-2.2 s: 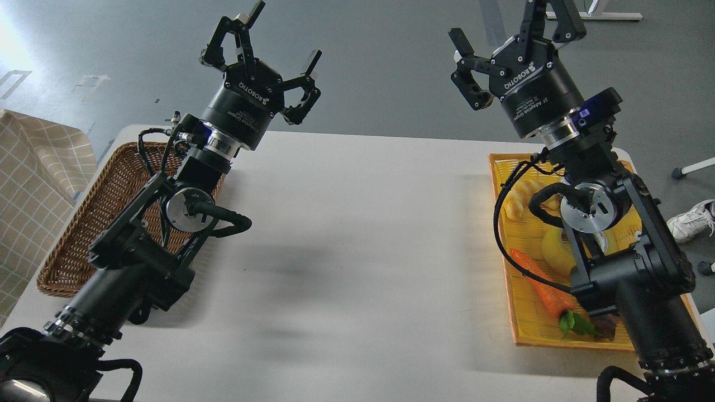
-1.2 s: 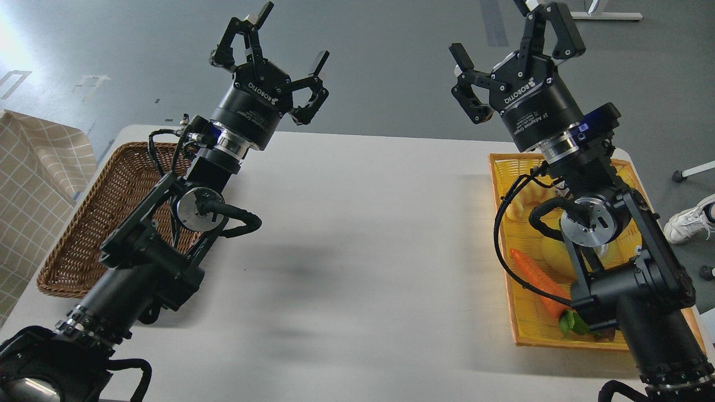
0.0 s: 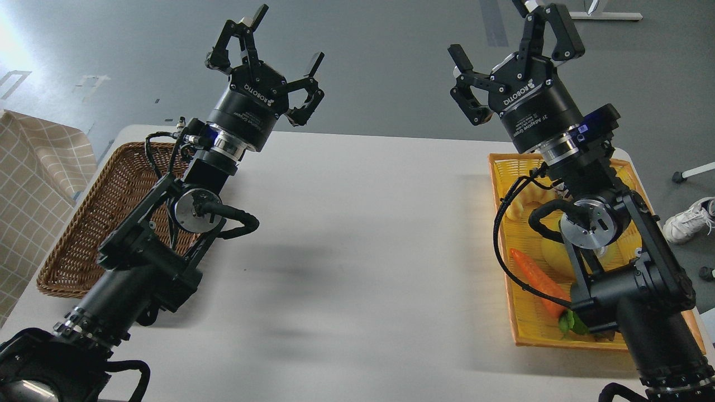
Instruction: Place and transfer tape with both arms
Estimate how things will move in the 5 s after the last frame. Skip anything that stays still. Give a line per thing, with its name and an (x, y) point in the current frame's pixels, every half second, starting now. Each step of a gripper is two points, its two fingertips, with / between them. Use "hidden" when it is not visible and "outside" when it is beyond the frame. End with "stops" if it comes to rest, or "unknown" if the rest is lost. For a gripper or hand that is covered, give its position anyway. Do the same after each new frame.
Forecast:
robot's right gripper: outside/(456, 42) outside/(456, 44) outside/(458, 46) outside/(462, 44) outside/(462, 45) outside/(462, 42) outside/(466, 43) outside/(509, 10) outside/(540, 21) (621, 38)/(613, 79) (665, 47)/(680, 75)

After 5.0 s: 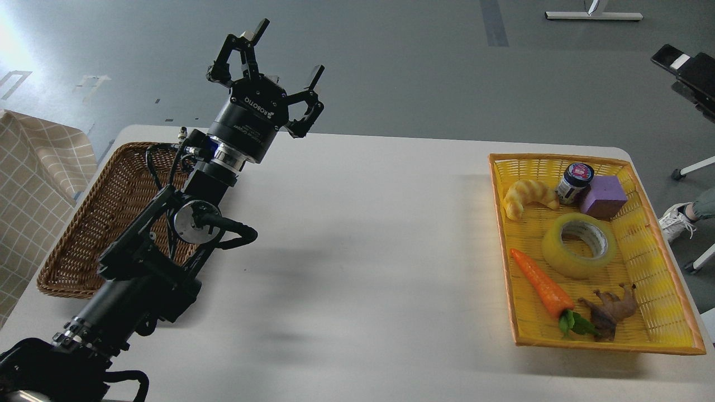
yellow tape roll: (579, 245) (579, 245) (579, 245) (579, 245) (579, 245) (579, 245) (579, 245) (579, 245) (579, 245) (585, 242) (595, 196)
robot's left gripper: (264, 23)/(315, 64) (263, 23)/(314, 64) (260, 29)/(311, 69) (259, 28)/(310, 69) (259, 28)/(310, 68) (254, 30)/(305, 69) (253, 31)/(304, 71) (254, 33)/(305, 73) stops
robot's right gripper: (667, 45)/(682, 73) (669, 76)/(700, 86) (649, 192)/(697, 188) (646, 206)/(694, 208) (605, 198)/(649, 198) (580, 214)/(621, 216) (575, 231)/(616, 236) (576, 233)/(612, 238) (584, 237)/(603, 239) (593, 244)/(600, 245) (624, 211)/(628, 212)

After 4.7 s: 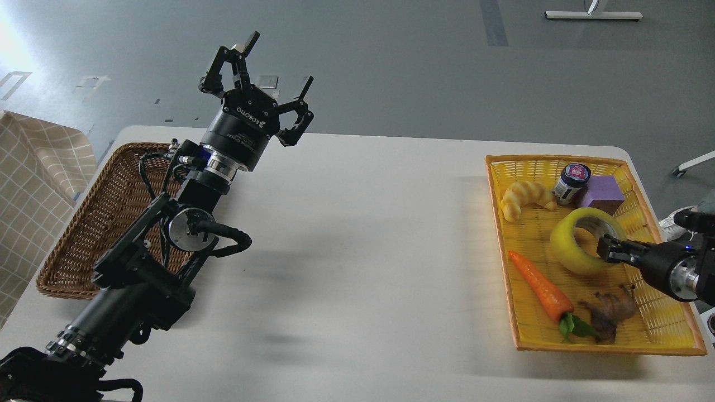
yellow tape roll: (588, 241) (600, 164) (517, 136) (420, 150) (386, 195) (369, 215) (371, 232) (369, 228) (367, 239) stops
robot's left gripper: (255, 36)/(305, 75) (258, 38)/(307, 77) (255, 38)/(305, 76) (249, 37)/(299, 75) (247, 36)/(297, 75) (243, 36)/(294, 74) (241, 37)/(292, 75) (237, 37)/(288, 75) (234, 37)/(285, 74) (224, 44)/(276, 81) (226, 40)/(277, 77)
robot's right gripper: (605, 239)/(609, 239) (625, 164)/(629, 165) (527, 122)/(531, 122) (429, 148)/(433, 148) (396, 189)/(399, 188) (384, 209)/(387, 208) (383, 222)/(387, 221) (384, 222)/(390, 219) (369, 238)/(404, 227) (358, 211)/(396, 207) (392, 88)/(431, 97)

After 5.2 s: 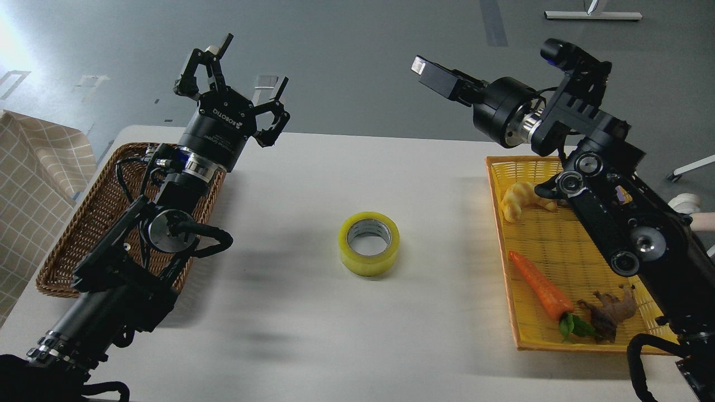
robot's left gripper: (229, 37)/(280, 75) (227, 32)/(280, 69) (239, 26)/(293, 64) (216, 16)/(273, 53) (208, 11)/(264, 51) (289, 38)/(286, 62) (342, 163)/(309, 157) (370, 188)/(336, 174) (360, 205)/(327, 188) (375, 219)/(342, 201) (375, 223)/(343, 206)
robot's right gripper: (419, 55)/(454, 73) outside/(538, 3) outside outside/(516, 22) outside/(497, 19) outside/(493, 15) outside/(502, 7) outside/(505, 4) outside/(504, 11) outside/(511, 18) outside/(515, 32)

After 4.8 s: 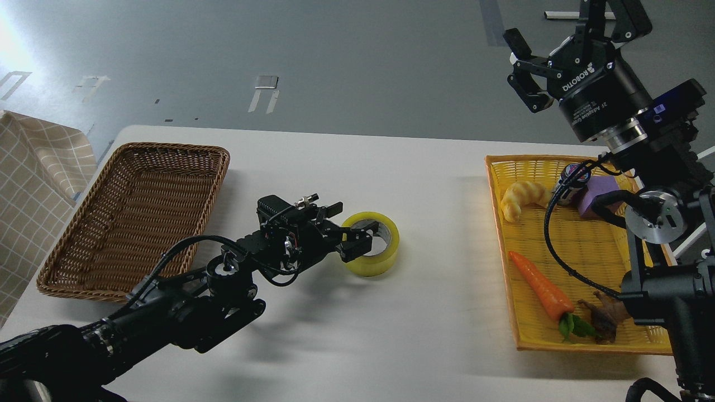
yellow tape roll: (370, 243) (370, 243) (370, 243) (371, 244) (376, 249) (362, 211) (286, 169) (198, 153) (157, 170) (153, 190) (153, 189)
robot's left gripper: (376, 225)/(343, 207) (379, 225)/(348, 206) (370, 229)/(342, 211) (363, 221)/(360, 220) (369, 228)/(366, 227) (353, 186)/(351, 184) (274, 148)/(272, 147) (164, 115)/(162, 114) (135, 153)/(132, 152) (134, 171)/(131, 170) (142, 179)/(106, 170)
robot's right gripper: outside/(513, 27) outside/(516, 34) outside/(517, 34) outside/(519, 43) (574, 0)/(523, 56) (574, 2)/(523, 57) (573, 6)/(523, 60) (571, 7)/(522, 61) stops

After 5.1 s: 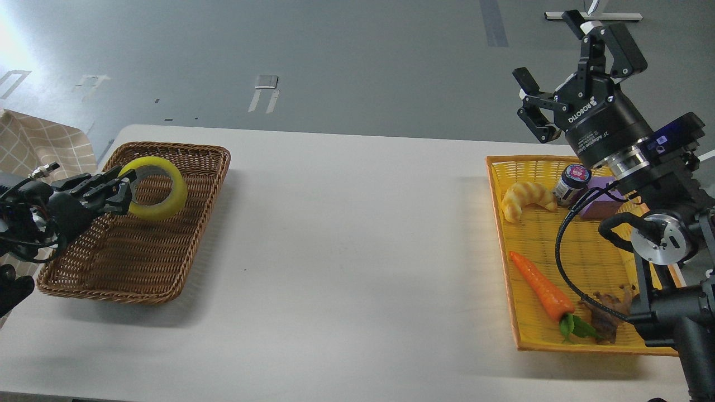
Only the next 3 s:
robot's left gripper: (141, 179)/(102, 170) (128, 181)/(84, 173) (131, 114)/(90, 117) (218, 17)/(217, 57) outside/(302, 18) outside outside/(353, 7)
robot's right gripper: (570, 12)/(521, 66) (569, 15)/(521, 68) (569, 19)/(521, 72) (569, 20)/(521, 72) (565, 8)/(517, 62) outside/(513, 40) outside/(503, 22)

